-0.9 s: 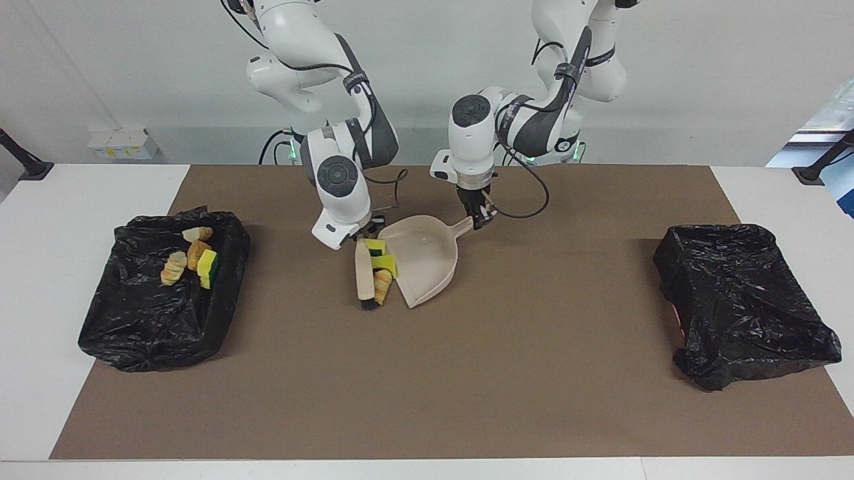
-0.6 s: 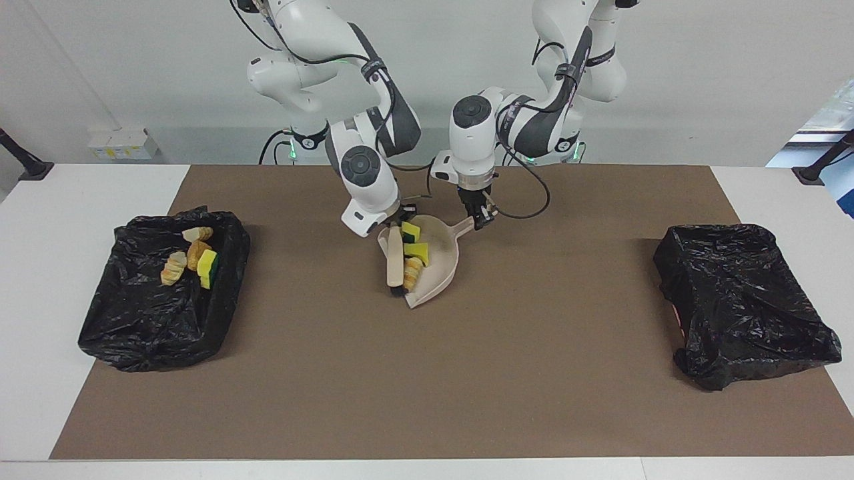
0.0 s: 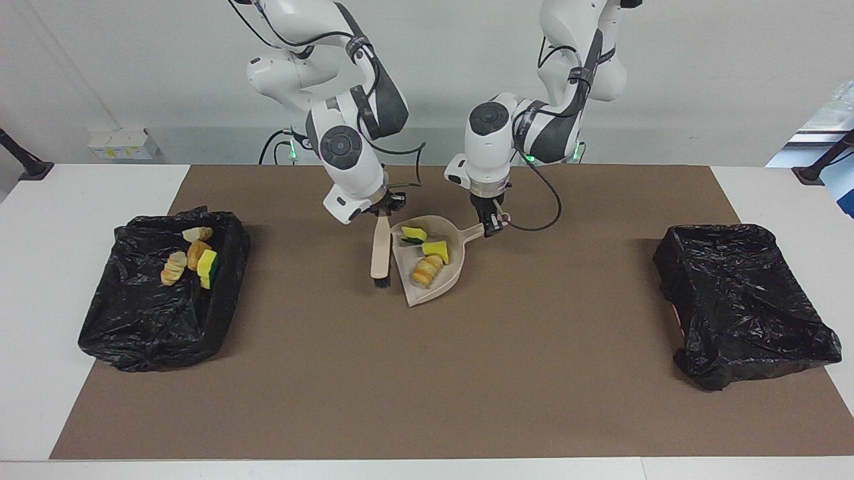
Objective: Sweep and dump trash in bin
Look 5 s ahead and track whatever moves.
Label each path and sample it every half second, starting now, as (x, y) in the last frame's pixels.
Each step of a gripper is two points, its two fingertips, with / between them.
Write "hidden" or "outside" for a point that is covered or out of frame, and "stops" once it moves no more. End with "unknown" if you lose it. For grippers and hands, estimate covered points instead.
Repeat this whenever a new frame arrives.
beige dustpan: (431, 257) (479, 263) (539, 260) (596, 249) (664, 244) (737, 248) (773, 251) (793, 251) (805, 244) (802, 231) (693, 262)
beige brush with black bristles: (382, 248) (369, 233) (390, 219) (425, 208) (435, 201) (435, 193) stops
yellow-green sponge piece: (414, 235) (460, 248) (517, 247) (571, 236) (636, 231) (703, 235) (737, 240) (738, 245) stops
yellow-green sponge piece: (435, 249) (484, 257) (542, 256) (599, 246) (668, 239) (741, 241) (777, 244) (763, 259) (745, 276) (749, 287) (749, 287)
striped croissant piece: (427, 269) (474, 277) (531, 275) (586, 265) (658, 260) (734, 264) (769, 268) (755, 284) (741, 301) (751, 309) (751, 309)
robot's left gripper: (483, 226)/(487, 236) (523, 235)/(527, 246) (601, 235)/(605, 246) (658, 230)/(664, 241) (726, 215)/(735, 225) (805, 213)/(818, 224) outside outside outside outside (763, 205)/(776, 216)
robot's right gripper: (379, 214)/(389, 214) (360, 193)/(370, 193) (390, 187)/(400, 187) (424, 178)/(433, 178) (425, 180)/(442, 179) (405, 169)/(439, 169) (356, 170)/(395, 169) (264, 181)/(309, 176) (187, 184)/(236, 179) (175, 181)/(224, 181) (181, 180)/(229, 183)

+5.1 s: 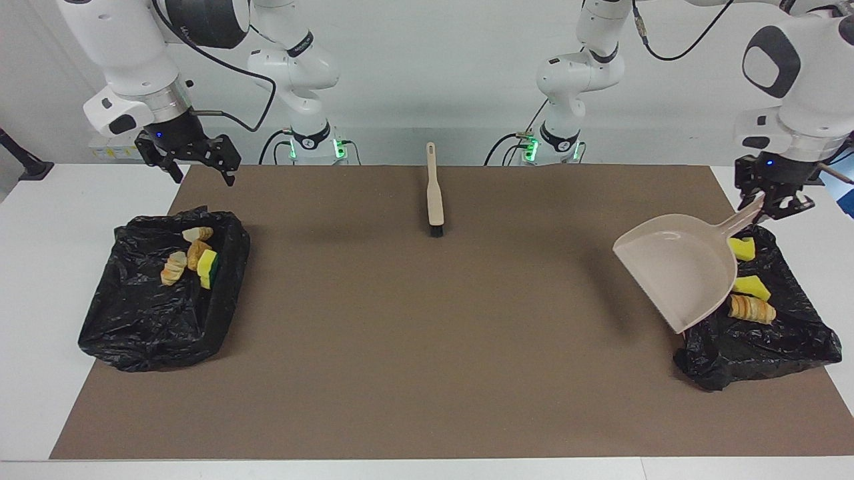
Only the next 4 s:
beige dustpan: (682, 265) (604, 303) (543, 307) (482, 318) (444, 317) (437, 311) stops
robot's left gripper: (749, 208)/(762, 220) (639, 239)/(653, 247) (558, 240)/(573, 245) (473, 257)/(486, 257) (436, 256)/(449, 257) (429, 255)/(442, 256) (433, 249)/(455, 250) (472, 231)/(510, 230) (565, 200)/(608, 200)
robot's right gripper: (181, 180)/(229, 183) (178, 177)/(227, 180) (177, 165)/(225, 169) (185, 165)/(233, 168) (191, 167)/(238, 169) stops

